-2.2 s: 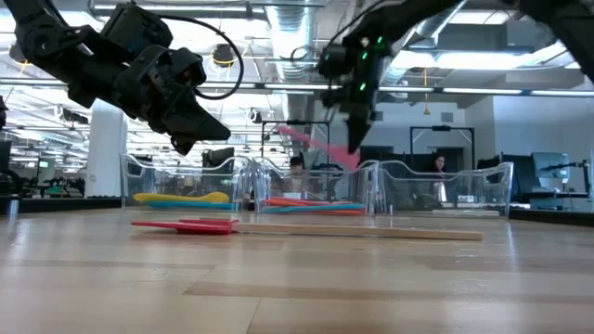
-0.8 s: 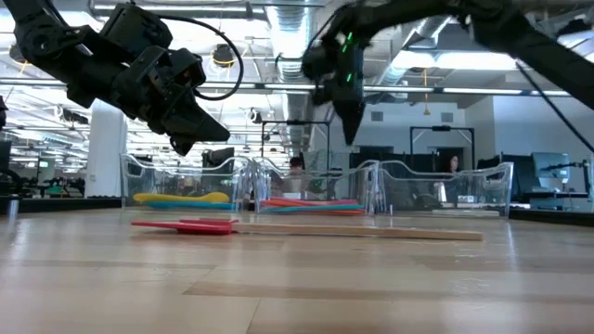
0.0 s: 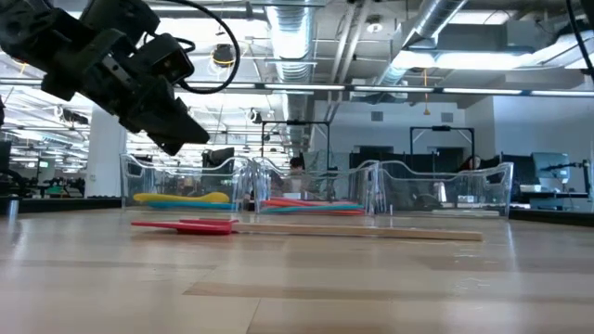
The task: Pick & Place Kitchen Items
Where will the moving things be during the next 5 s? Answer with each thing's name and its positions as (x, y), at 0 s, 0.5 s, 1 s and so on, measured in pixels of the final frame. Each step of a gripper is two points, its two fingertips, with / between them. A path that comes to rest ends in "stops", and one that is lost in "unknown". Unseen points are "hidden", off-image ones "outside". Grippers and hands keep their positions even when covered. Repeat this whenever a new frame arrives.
red spatula with wooden handle: (297, 229) (297, 229) (297, 229) (297, 229) (297, 229) (297, 229) (297, 229) (236, 228) (226, 226) stops
robot's left gripper: (208, 138)/(208, 138) (195, 137)/(195, 136) (183, 133)/(183, 132) (180, 142)/(180, 142) (164, 121)/(164, 121) (204, 140)/(204, 140) (223, 145)/(223, 145) (222, 146)/(222, 146) (222, 146)/(222, 146) (221, 147)/(221, 147) (188, 170)/(188, 170)
robot's right gripper: (350, 7)/(350, 7) outside outside (381, 70)/(381, 70) (370, 138)/(370, 138) (346, 122)/(346, 122) (289, 222)/(289, 222) (273, 232)/(274, 232) (281, 235)/(281, 235) (276, 164)/(276, 164) (238, 176)/(238, 176)

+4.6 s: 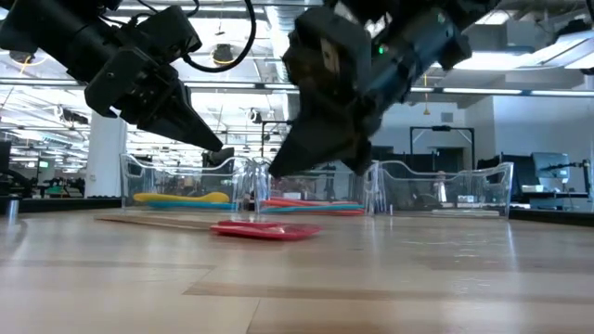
red spatula with wooden handle: (225, 226) (225, 226) (225, 226) (225, 226) (234, 227) (231, 228) (223, 228) (240, 226) (271, 226) stops
robot's left gripper: (221, 147)/(221, 147) (178, 180)/(178, 180) (159, 208)/(159, 208) (167, 201)/(167, 201) (141, 224)/(141, 224) (209, 230)/(209, 230) (243, 231)/(243, 231) (264, 225)/(265, 225) (282, 218)/(282, 218) (235, 189)/(235, 189) (171, 212)/(171, 212)
robot's right gripper: (269, 169)/(269, 169) (238, 174)/(238, 174) (238, 172)/(238, 172) (252, 190)/(252, 190) (271, 209)/(271, 209) (275, 211)/(275, 211) (274, 210)/(274, 210) (275, 210)/(275, 210) (277, 211)/(277, 211) (246, 183)/(246, 183) (259, 199)/(259, 199)

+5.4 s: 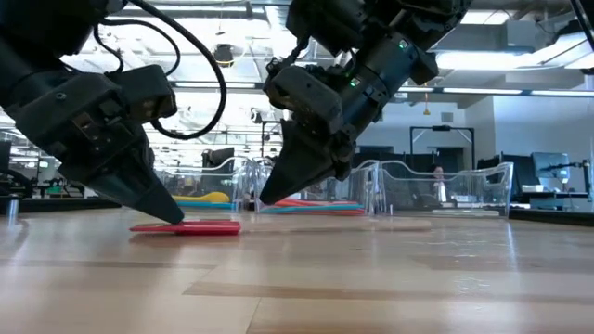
red spatula with wooden handle: (273, 226) (273, 225) (275, 226) (276, 226) (275, 226) (273, 226) (281, 225) (332, 222) (378, 221) (392, 220) (397, 219)
robot's left gripper: (183, 234)/(183, 234) (230, 240)/(230, 240) (202, 212)/(202, 212) (203, 224)/(203, 224) (230, 191)/(230, 191) (112, 225)/(111, 225) (153, 252)/(153, 252) (228, 234)/(228, 234) (271, 224)/(271, 224) (279, 218)/(279, 218) (281, 216)/(281, 216)
robot's right gripper: (261, 201)/(261, 201) (276, 211)/(276, 211) (227, 163)/(227, 163) (242, 216)/(242, 216) (264, 201)/(264, 201) (264, 201)/(264, 201) (272, 208)/(272, 208) (285, 192)/(285, 192) (305, 152)/(305, 152) (380, 205)/(380, 205) (340, 204)/(340, 204)

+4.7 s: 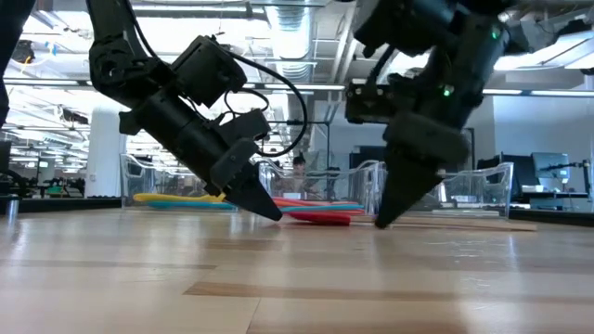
red spatula with wooden handle: (397, 220) (397, 219) (397, 219) (399, 222) (399, 222) (399, 222) (399, 219) (399, 217) (399, 215) (397, 214) (400, 204)
robot's left gripper: (280, 217)/(280, 217) (281, 216)/(281, 216) (282, 215)/(282, 215) (282, 215)/(282, 215) (296, 208)/(296, 208) (299, 208)/(299, 208) (310, 231)/(310, 231) (309, 233)/(310, 233) (309, 233)/(310, 233) (309, 234)/(310, 234) (311, 228)/(311, 228)
robot's right gripper: (379, 227)/(380, 227) (324, 192)/(324, 192) (298, 219)/(302, 202) (291, 222)/(295, 201) (323, 194)/(325, 178) (325, 191)/(327, 175) (325, 190)/(327, 175) (320, 202)/(323, 188) (330, 226)/(331, 206) (325, 236)/(327, 221) (328, 228)/(328, 225)

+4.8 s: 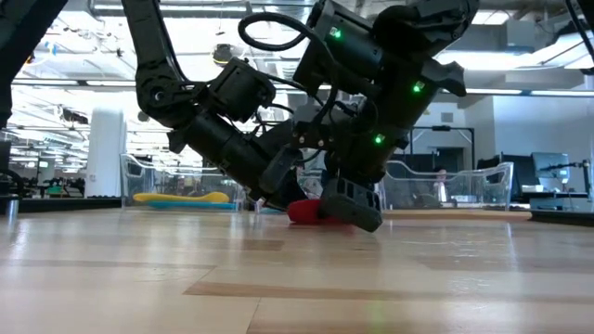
red spatula with wooden handle: (395, 213) (408, 189) (392, 128) (321, 67) (296, 74) (302, 137) (307, 167) (313, 173) (310, 175) (312, 182) (312, 182)
clear plastic bin: (444, 190) (444, 190) (444, 190) (444, 190) (444, 190) (444, 190) (446, 190) (456, 190) stops
robot's left gripper: (310, 233)/(310, 233) (312, 176)/(312, 176) (246, 131)/(246, 131) (231, 119)/(231, 119) (230, 121)/(230, 121) (228, 124)/(228, 124) (228, 126)/(228, 126) (228, 126)/(228, 126) (228, 126)/(228, 126) (228, 126)/(228, 126) (232, 113)/(232, 113)
robot's right gripper: (327, 229)/(327, 225) (339, 217)/(339, 215) (339, 108)/(339, 107) (295, 25)/(296, 25) (275, 36)/(276, 37) (263, 103)/(263, 104) (274, 140)/(275, 141) (280, 152)/(281, 152) (269, 139)/(278, 143) (302, 77)/(307, 83) (314, 21)/(314, 21)

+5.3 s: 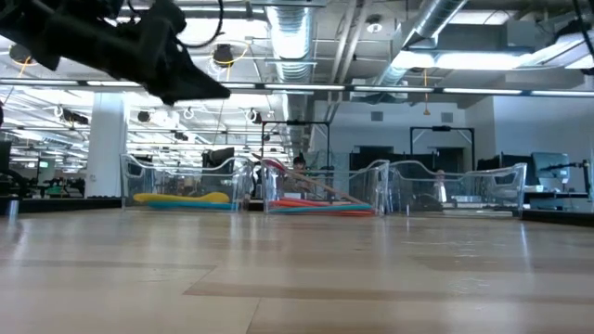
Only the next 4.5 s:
robot's left gripper: (231, 96)/(231, 96) (207, 55)/(207, 54) (183, 15)/(183, 15) (158, 5)/(158, 4) (139, 14)/(139, 14) (138, 28)/(138, 28) (150, 79)/(150, 79) stops
robot's right gripper: (305, 4)/(305, 4) (334, 30)/(334, 30) outside outside (500, 3)/(500, 3) (498, 10)/(498, 10) (475, 67)/(475, 67) (502, 64)/(502, 64) (497, 67)/(497, 67) (497, 67)/(497, 67)

